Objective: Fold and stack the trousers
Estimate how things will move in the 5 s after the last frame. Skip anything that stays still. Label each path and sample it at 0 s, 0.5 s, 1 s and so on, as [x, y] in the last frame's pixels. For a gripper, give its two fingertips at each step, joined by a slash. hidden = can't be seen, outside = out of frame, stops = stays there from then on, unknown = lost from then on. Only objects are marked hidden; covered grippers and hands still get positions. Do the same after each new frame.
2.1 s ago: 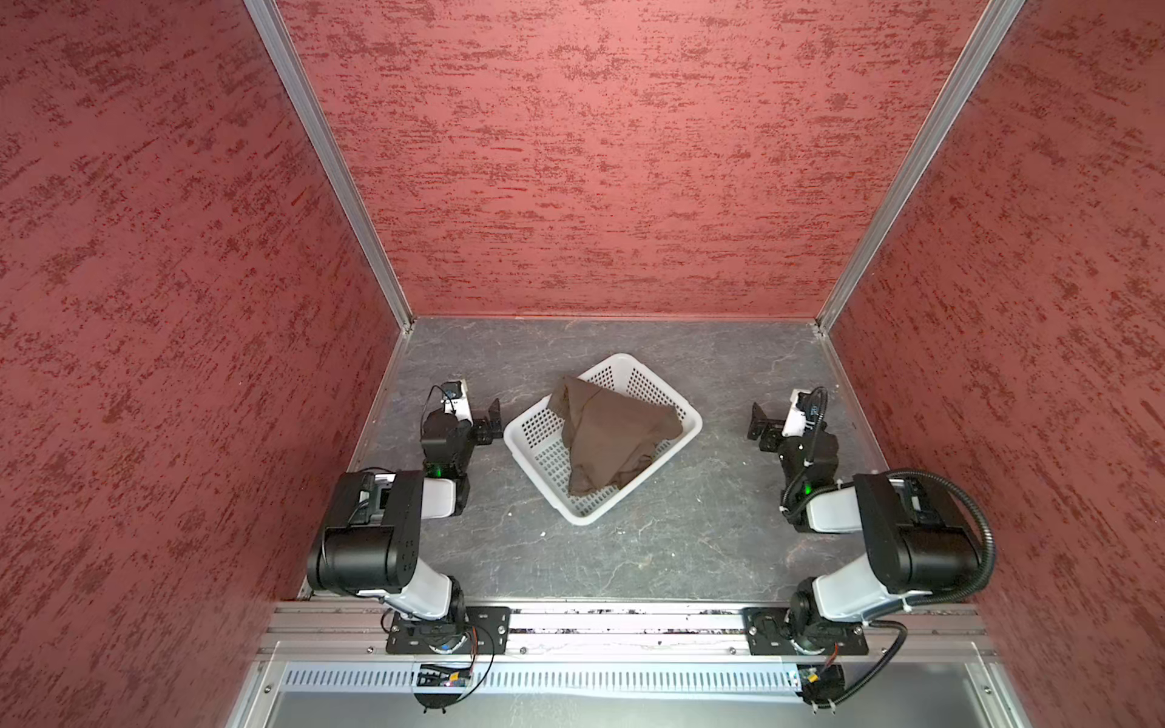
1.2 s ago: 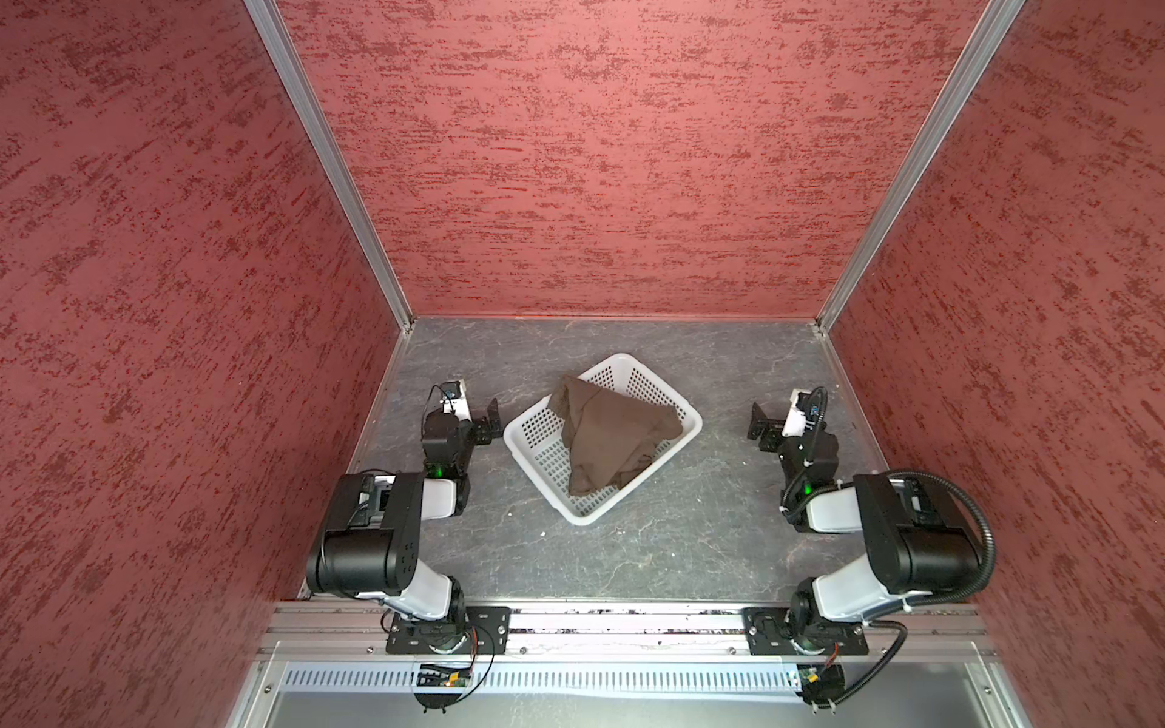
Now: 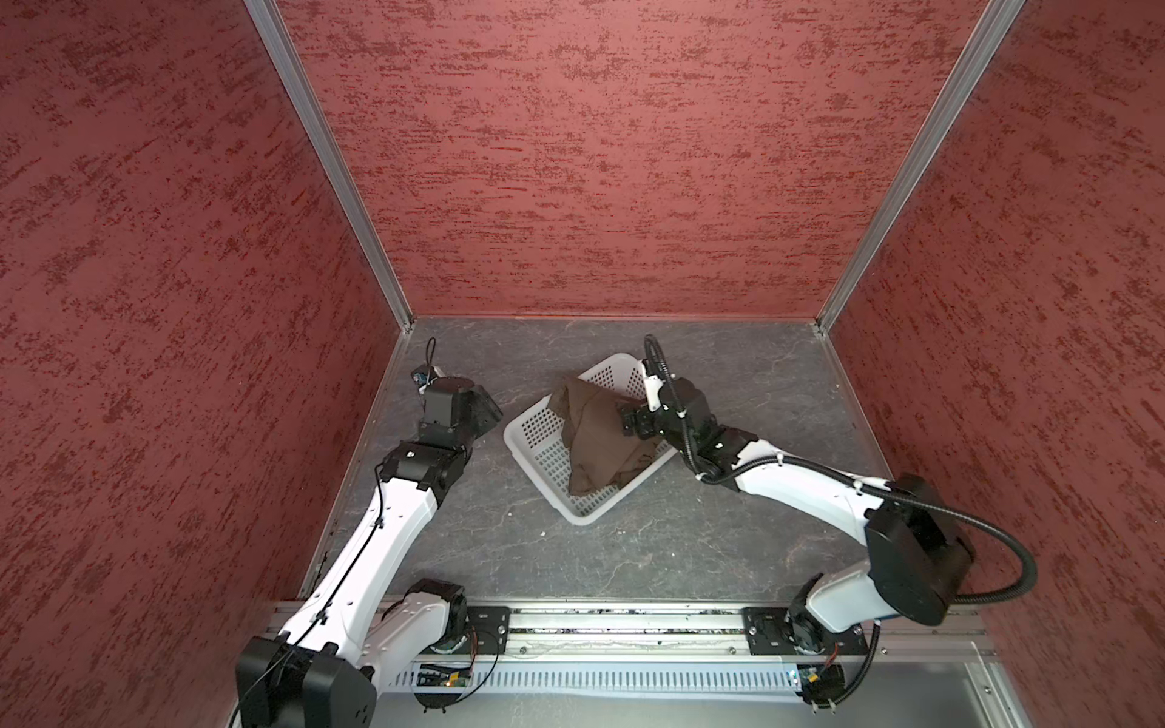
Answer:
white plastic basket: [603, 437] [604, 437] [625, 422] [669, 409] [680, 399] [679, 399] [679, 399] [679, 399] [679, 399] [679, 399] [695, 399]
brown trousers: [608, 433] [608, 433] [628, 421] [671, 404] [677, 377] [580, 366] [540, 425] stops
robot's left gripper: [456, 416]/[487, 396] [492, 475]/[513, 461] [529, 453]/[544, 445] [570, 379]/[581, 374] [557, 370]/[576, 361] [473, 365]/[502, 345] [441, 409]/[473, 382] [447, 400]/[488, 378] [451, 401]/[493, 381] [438, 401]/[480, 378] [445, 408]/[483, 383]
robot's right gripper: [621, 401]/[661, 387] [595, 430]/[629, 411] [624, 414]/[628, 412] [680, 399]/[683, 399] [702, 332]/[705, 332] [576, 296]/[579, 294] [543, 389]/[562, 380] [643, 348]/[677, 341] [710, 404]/[752, 410] [748, 420]/[784, 437] [773, 419]/[789, 430]

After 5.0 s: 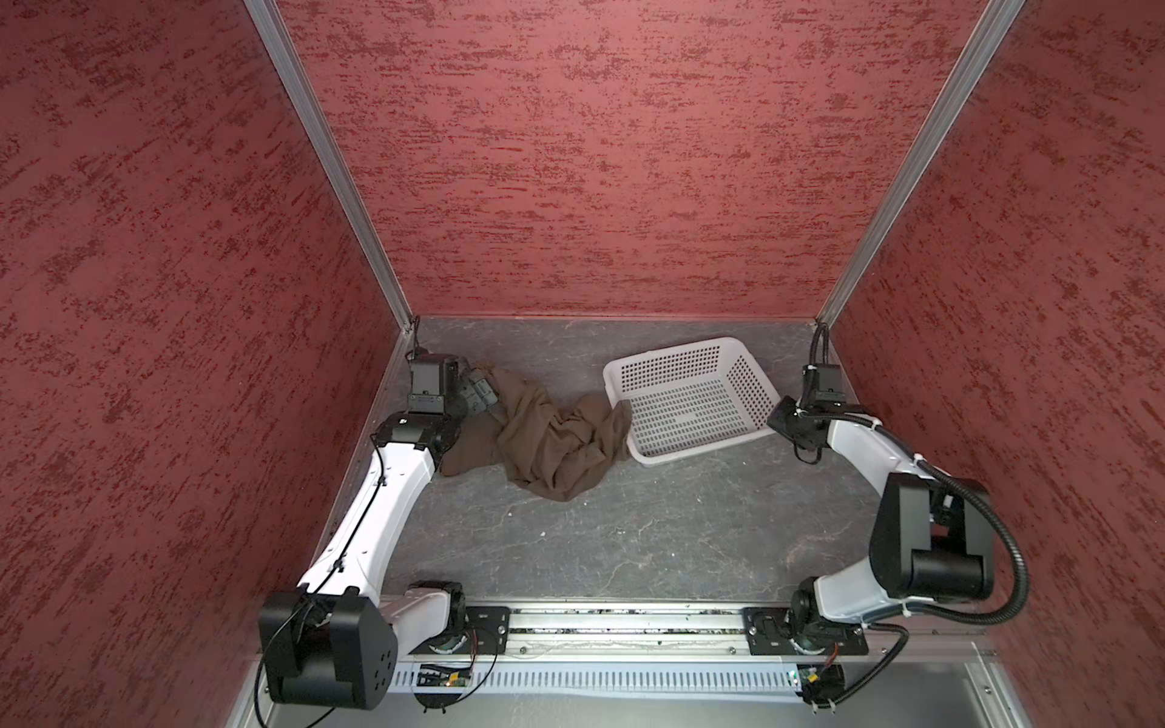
white plastic basket: [695, 399] [757, 404] [765, 403] [766, 402] [766, 402] [747, 377] [738, 361] [734, 354] [736, 353] [747, 351] [781, 343]
robot's left gripper: [445, 408]/[483, 383] [452, 410]/[486, 384] [459, 410]/[491, 383] [476, 403]/[507, 377] stops
robot's right gripper: [773, 419]/[789, 430] [832, 417]/[839, 425] [848, 401]/[860, 421] [815, 451]/[815, 452] [777, 482]/[777, 482] [766, 428]/[767, 428] [724, 412]/[724, 412] [676, 371]/[693, 376] [647, 370]/[676, 370] [674, 366]/[701, 368] [710, 348]/[736, 353]

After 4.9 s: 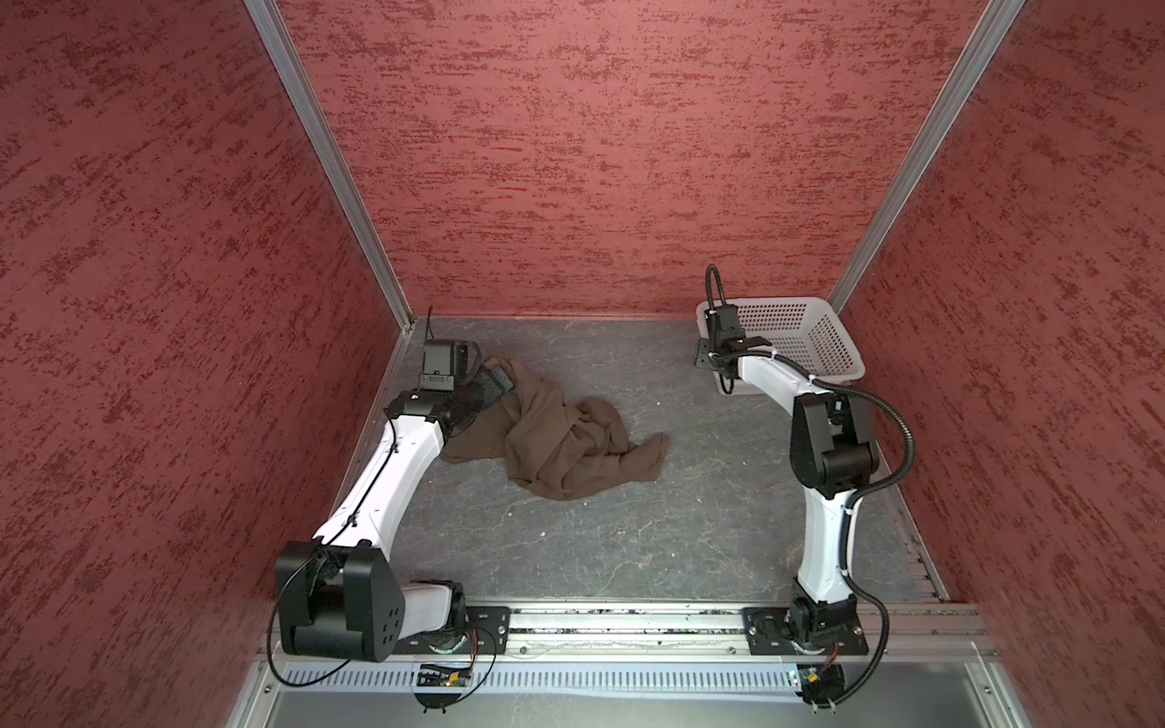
brown trousers: [553, 431] [553, 431] [551, 421] [548, 410] [579, 373] [597, 369] [571, 384] [573, 380] [601, 365] [579, 381] [562, 378]
robot's left gripper: [476, 402]/[507, 375] [485, 393]/[503, 378] [498, 372]/[498, 372] [500, 350]/[500, 350] [513, 279]/[513, 279] [494, 302]/[494, 302] [519, 278]/[519, 278] [536, 271]/[537, 271] [478, 296]/[479, 296] [481, 297]/[481, 297] [507, 260]/[507, 260]
robot's right gripper: [706, 354]/[732, 359] [708, 339]/[738, 344] [625, 404]/[656, 399] [612, 423]/[613, 423] [743, 322]/[744, 322] [750, 345]/[750, 346] [661, 364]/[689, 365] [540, 387]/[558, 380] [683, 283]/[684, 283] [658, 368]/[681, 368] [597, 431]/[625, 423]

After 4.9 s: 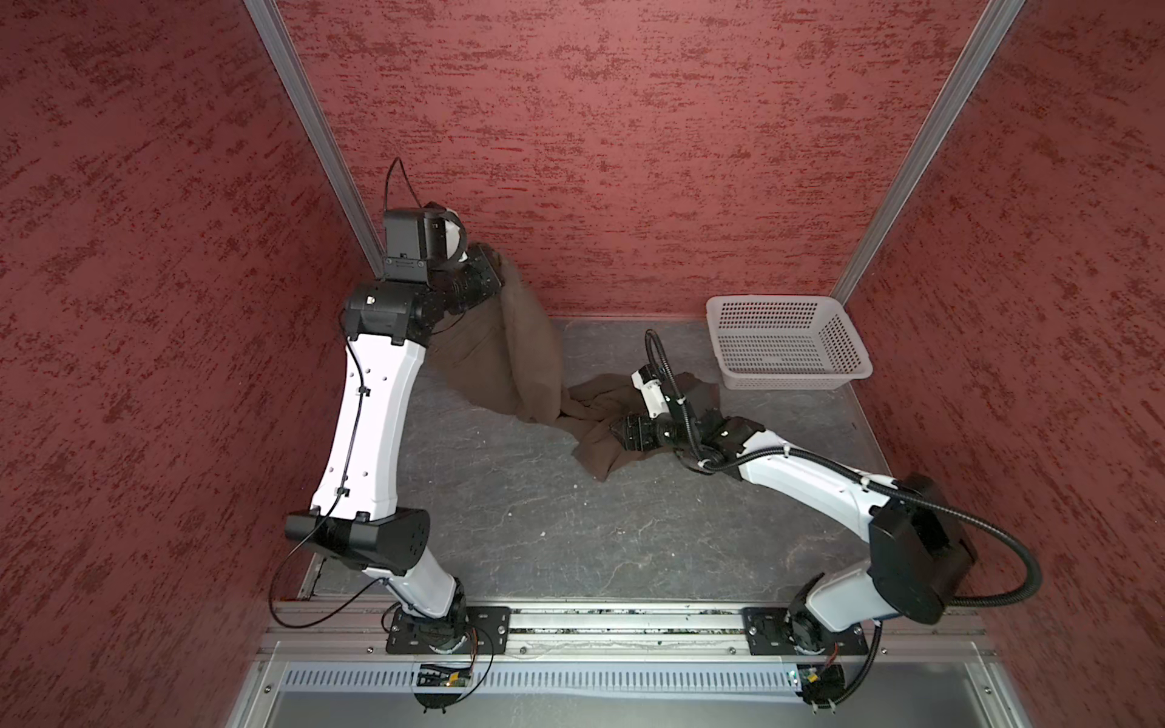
brown trousers: [562, 382] [559, 363] [565, 364] [585, 396] [601, 424] [602, 435] [603, 444] [603, 444] [603, 444] [601, 447] [596, 457]
robot's left gripper: [500, 271]/[501, 271] [486, 235]/[486, 235] [481, 273]/[481, 273] [479, 375]/[479, 375] [478, 480]/[484, 464] [458, 508]/[468, 473] [456, 512]/[466, 470] [462, 445]/[463, 441] [448, 449]/[454, 428] [447, 449]/[455, 425] [465, 443]/[480, 417]
robot's right gripper: [610, 427]/[636, 420] [559, 395]/[578, 388] [705, 269]/[705, 269] [703, 373]/[703, 373] [692, 436]/[692, 436] [711, 477]/[712, 477] [717, 478]/[723, 479] [606, 459]/[621, 452] [527, 476]/[545, 460] [518, 495]/[519, 494] [539, 545]/[546, 534]

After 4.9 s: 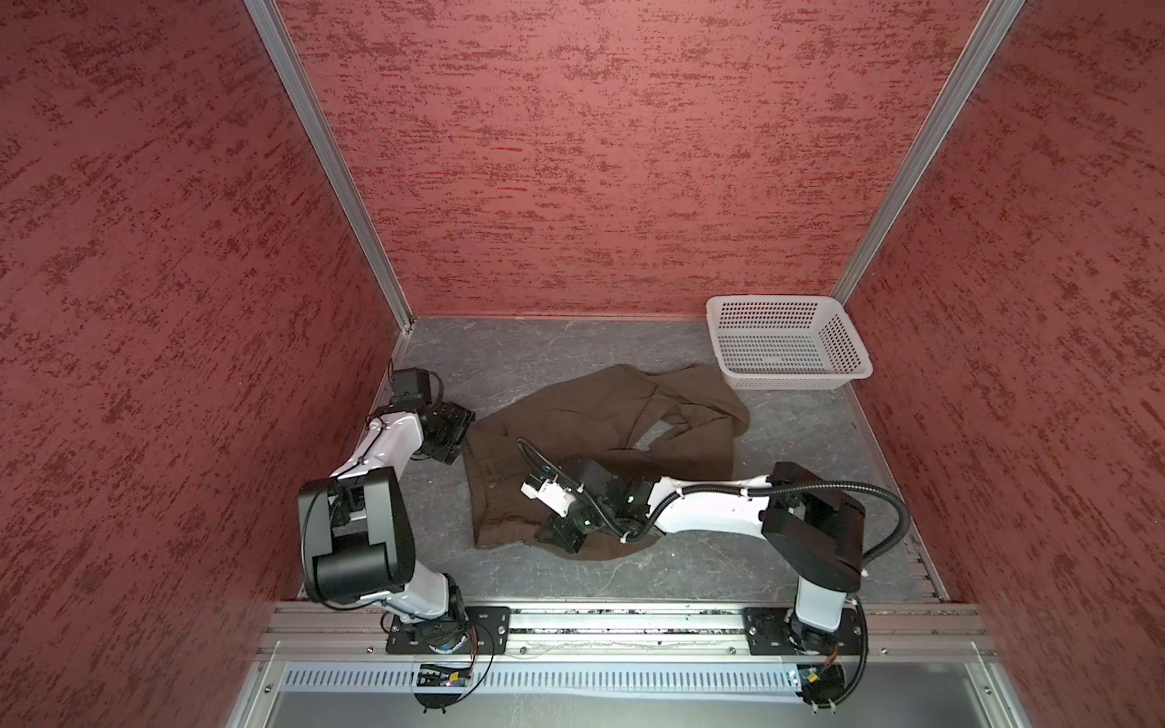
brown trousers: [597, 457] [589, 457] [560, 447] [542, 440] [551, 442] [565, 444] [571, 446] [564, 445] stops
robot's left gripper: [460, 448]/[473, 421] [480, 430]/[480, 430] [423, 393]/[432, 378] [492, 372]/[518, 353] [517, 457]/[546, 439] [511, 463]/[536, 442] [495, 477]/[518, 454] [478, 488]/[499, 464] [450, 497]/[469, 470] [436, 503]/[454, 475] [446, 501]/[464, 473]
robot's right gripper: [537, 536]/[541, 530] [535, 538]/[545, 524] [620, 449]/[637, 443] [673, 444]/[694, 448] [651, 442]/[651, 442] [604, 409]/[608, 409] [621, 427]/[644, 427] [652, 450]/[675, 454] [669, 419]/[694, 424] [641, 406]/[670, 408] [630, 431]/[632, 431]

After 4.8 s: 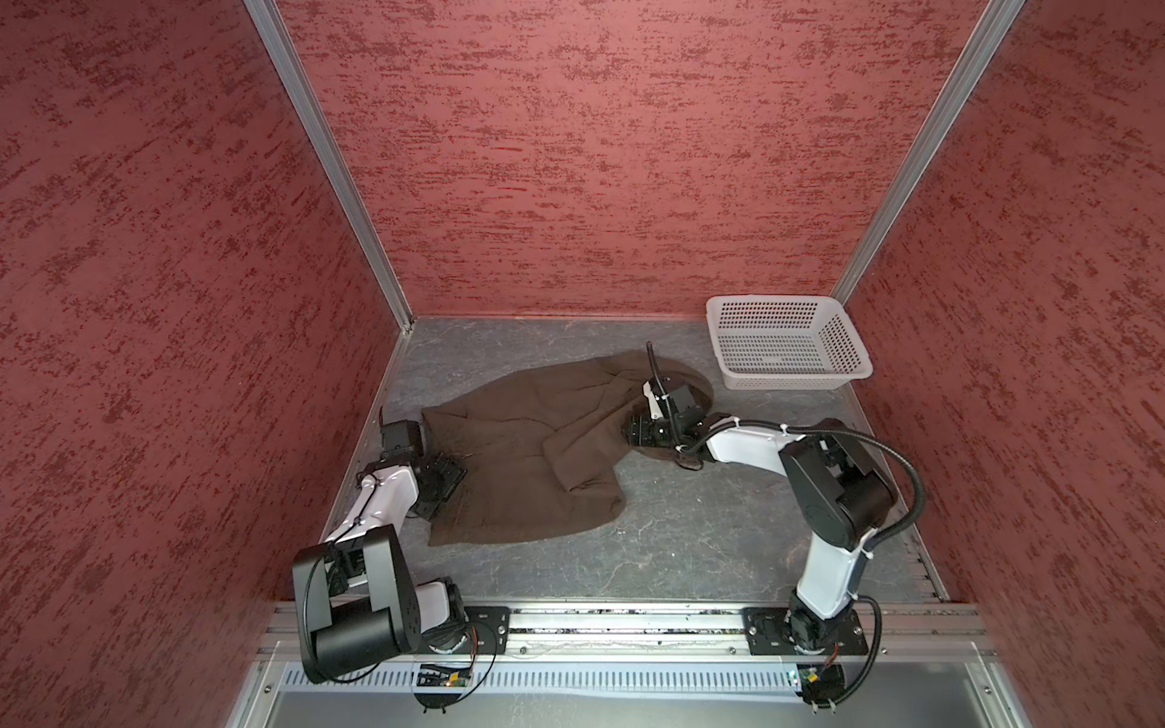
brown trousers: [555, 448] [566, 448] [576, 449] [586, 450] [581, 458] [576, 466] [575, 468] [578, 460] [582, 466] [570, 471] [566, 477]
robot's left gripper: [444, 504]/[462, 476] [448, 497]/[466, 469] [452, 489]/[468, 462] [456, 480]/[456, 480] [419, 466]/[419, 466] [409, 476]/[420, 442] [467, 448]/[486, 422] [489, 441]/[499, 430] [478, 446]/[486, 434] [439, 467]/[445, 455] [443, 464]/[449, 452]
robot's right gripper: [623, 428]/[648, 430] [643, 390]/[644, 390] [744, 404]/[745, 404] [753, 451]/[776, 458] [718, 449]/[744, 451] [689, 418]/[713, 421] [676, 412]/[688, 414] [685, 341]/[686, 341] [656, 373]/[673, 372] [686, 448]/[715, 450] [723, 477]/[751, 487]

